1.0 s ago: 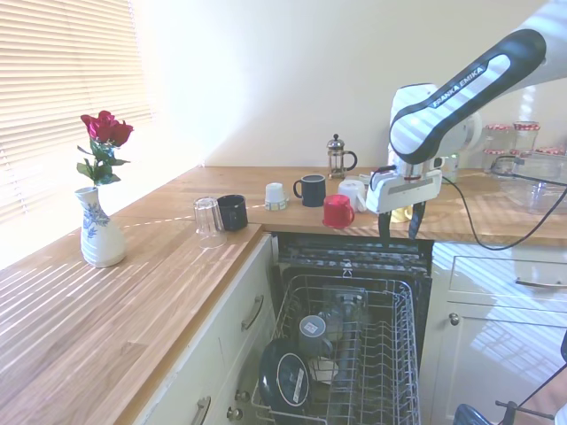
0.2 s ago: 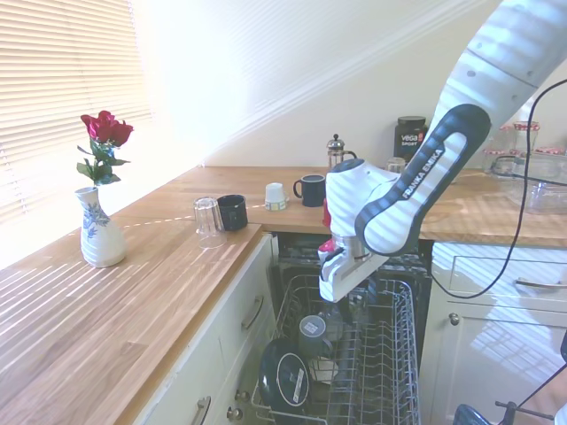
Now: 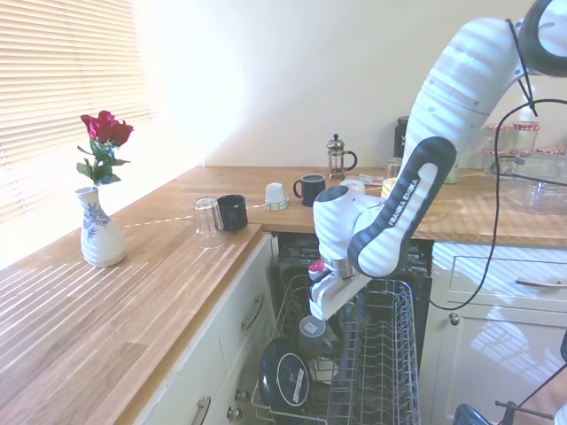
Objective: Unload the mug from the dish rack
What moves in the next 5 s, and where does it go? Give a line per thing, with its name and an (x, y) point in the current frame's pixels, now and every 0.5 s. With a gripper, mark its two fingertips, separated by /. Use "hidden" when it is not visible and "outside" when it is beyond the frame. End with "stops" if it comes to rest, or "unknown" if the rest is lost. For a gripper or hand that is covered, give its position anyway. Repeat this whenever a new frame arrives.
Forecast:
blue-gray mug: (314, 336) (314, 336) (314, 336) (314, 336) (314, 336) (314, 336) (313, 336) (313, 333) (317, 318) (319, 284) (344, 248)
gripper: (361, 315)/(340, 335) (351, 322)/(333, 342) (338, 335)/(323, 354) (335, 335)/(321, 354) (327, 334)/(315, 351) (326, 346)/(319, 356) (323, 351)/(322, 352) (324, 343)/(324, 344) (332, 330)/(331, 330) (333, 300)/(332, 300) (357, 235)/(357, 236)

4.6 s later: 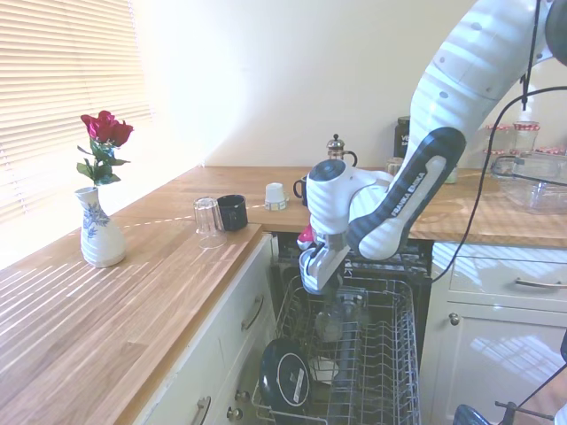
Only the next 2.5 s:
blue-gray mug: (319, 276) (350, 241) (381, 206) (373, 205) (367, 199) (363, 203)
gripper: (335, 289)/(335, 289) (363, 228)/(363, 228) (397, 220)/(397, 220) (387, 218)/(387, 218) (381, 210)/(381, 210) (378, 214)/(378, 214)

